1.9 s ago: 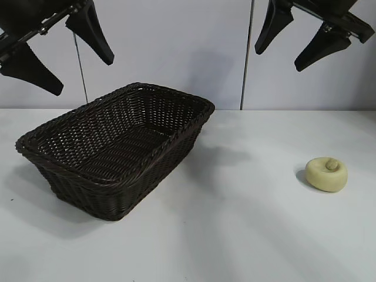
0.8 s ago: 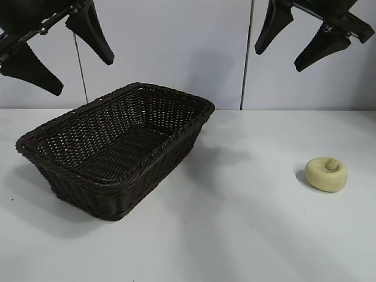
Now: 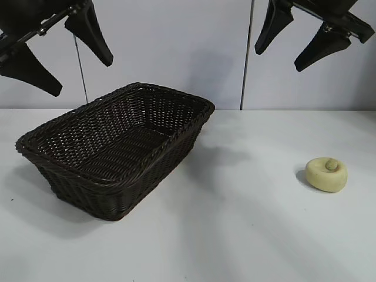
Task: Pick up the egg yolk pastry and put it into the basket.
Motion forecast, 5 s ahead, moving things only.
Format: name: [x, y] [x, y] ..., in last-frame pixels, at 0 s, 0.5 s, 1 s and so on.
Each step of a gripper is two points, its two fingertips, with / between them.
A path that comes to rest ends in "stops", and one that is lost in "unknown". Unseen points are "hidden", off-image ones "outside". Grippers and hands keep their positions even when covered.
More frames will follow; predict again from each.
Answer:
dark wicker basket: [115, 150] [115, 150] [115, 150] [115, 150] [115, 150] [115, 150] [115, 150] [120, 151] [128, 141] [137, 130] [142, 126]
robot's left gripper: [75, 97]/[109, 78] [41, 84]/[83, 61] [6, 133]/[59, 108] [7, 168]/[55, 136] [21, 176]/[64, 144] [38, 208]/[76, 179] [52, 204]/[73, 187] [59, 200]/[65, 195] [60, 186]/[67, 181] [69, 157]/[75, 153] [54, 149]/[60, 145]

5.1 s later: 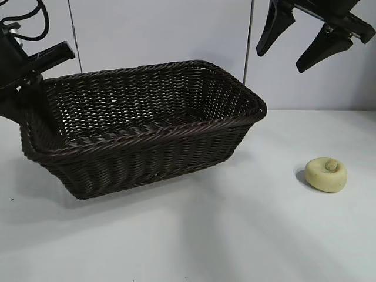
dark wicker basket: [141, 127] [153, 129] [172, 158] [177, 163] stops
robot's left gripper: [53, 146]/[59, 143] [72, 131]/[77, 129] [101, 151]/[106, 149] [105, 161]/[110, 160] [96, 164]/[124, 156] [89, 121]/[118, 113] [70, 74]/[102, 61] [86, 92]/[116, 76] stops
robot's right gripper: [263, 64]/[290, 75] [263, 64]/[290, 75] [263, 64]/[290, 75] [264, 64]/[290, 75] [264, 65]/[291, 76] [264, 65]/[291, 76] [264, 65]/[291, 76] [264, 65]/[291, 76] [277, 75]/[305, 83] [336, 89]/[366, 93] [320, 144]/[349, 149]

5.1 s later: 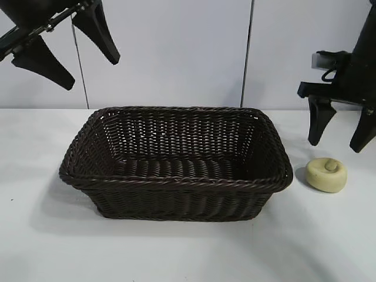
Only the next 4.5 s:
pale yellow egg yolk pastry: [326, 175] [326, 175] [325, 170] [299, 117] [260, 82] [228, 128] [196, 173] stops
robot's right gripper: [319, 151]/[348, 156] [315, 179]/[342, 184] [323, 178]/[328, 179] [314, 93]/[318, 95] [253, 84]/[257, 85] [194, 120]/[198, 121] [183, 141]/[206, 145] [198, 111]/[233, 119] [252, 59]/[287, 72] [256, 61]/[291, 72]

